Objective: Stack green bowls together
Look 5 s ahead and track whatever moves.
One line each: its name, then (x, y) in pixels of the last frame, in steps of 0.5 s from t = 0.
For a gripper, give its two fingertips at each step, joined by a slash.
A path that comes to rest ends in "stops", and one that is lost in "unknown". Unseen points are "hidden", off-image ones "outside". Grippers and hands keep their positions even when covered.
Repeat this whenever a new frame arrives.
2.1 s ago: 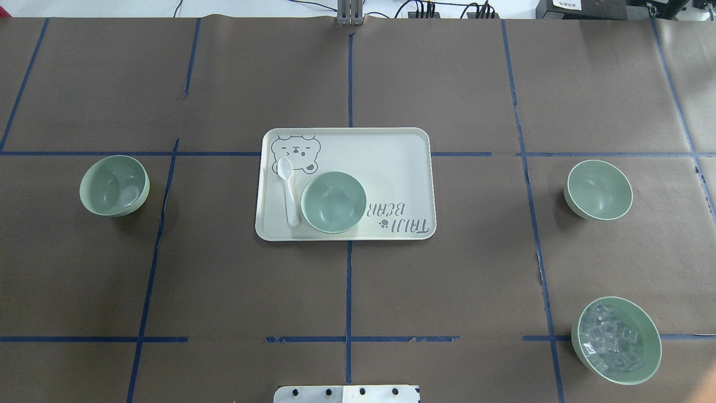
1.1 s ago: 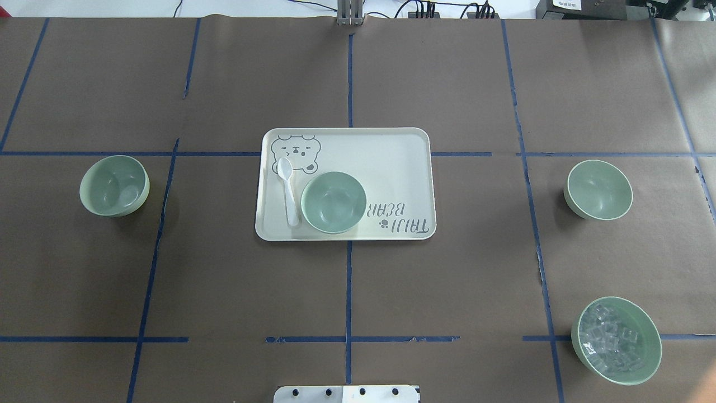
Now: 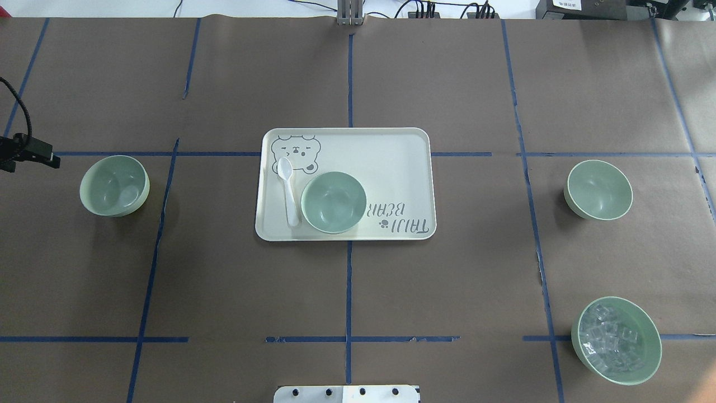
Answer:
pale green bowl: (114, 186) (114, 186) (115, 188) (119, 187) (133, 148) (163, 114) (182, 100) (217, 102) (277, 142) (321, 176) (332, 190)
pale green bowl: (599, 190) (599, 190) (599, 190) (599, 190) (599, 190) (599, 190) (599, 190) (599, 185) (604, 167) (605, 151) (603, 147)
robot's left gripper: (23, 171)/(64, 167) (60, 192)/(98, 188) (84, 198)/(103, 195) (86, 194)/(88, 194) (106, 159)/(108, 158) (135, 131)/(138, 130) (149, 120)/(151, 119) (185, 123)/(187, 122) (249, 160)/(251, 159) (294, 197)/(296, 196) (304, 205)/(306, 204)
robot's right gripper: outside outside outside (689, 140)/outside (638, 158)/(678, 160) (613, 181)/(651, 182) (614, 188)/(635, 188) (619, 189)/(621, 189) (629, 169)/(631, 169) (628, 156)/(629, 157) (625, 152)/(627, 153)

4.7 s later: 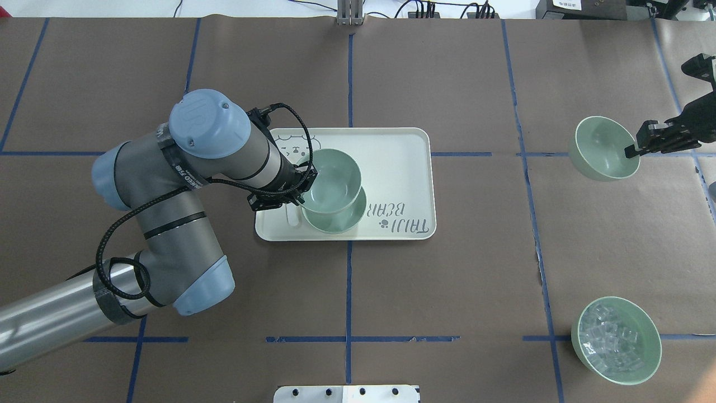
pale green bowl: (329, 181) (334, 194) stops
pale green bowl: (604, 149) (603, 146) (597, 138) (526, 126) (457, 128) (377, 163) (338, 185) (335, 192) stops
robot's left gripper: (298, 199)/(300, 198) (305, 208)/(308, 206) (291, 205)/(317, 192) (238, 162)/(281, 145) (165, 129)/(212, 119) (121, 114)/(168, 109) (112, 114)/(159, 109) (111, 114)/(158, 109) (111, 114)/(158, 109) (96, 111)/(143, 108) (25, 102)/(73, 106)
robot's right gripper: (627, 155)/(628, 155) (625, 151)/(626, 152) (617, 142)/(618, 142) (554, 125)/(555, 126) (456, 145)/(457, 145) (383, 177)/(385, 177) (368, 193)/(370, 193) (366, 194)/(368, 194) (353, 186)/(385, 190) (388, 168)/(434, 172) (493, 148)/(539, 146)

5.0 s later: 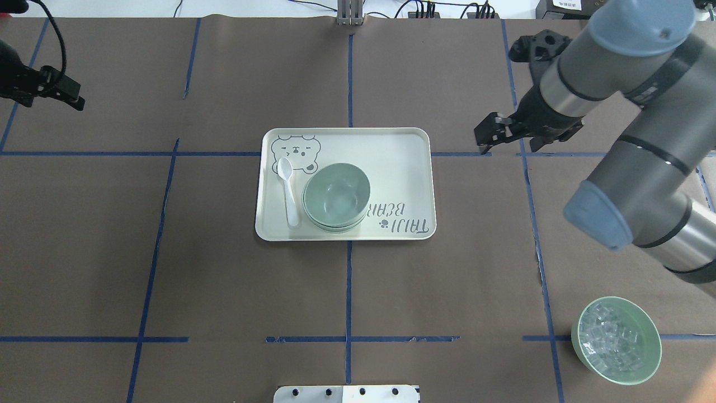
robot's left gripper: (33, 102)/(80, 106) outside outside outside outside outside stops
robot's right gripper: (482, 150)/(528, 148) (620, 140)/(664, 131) outside outside outside outside outside outside stops

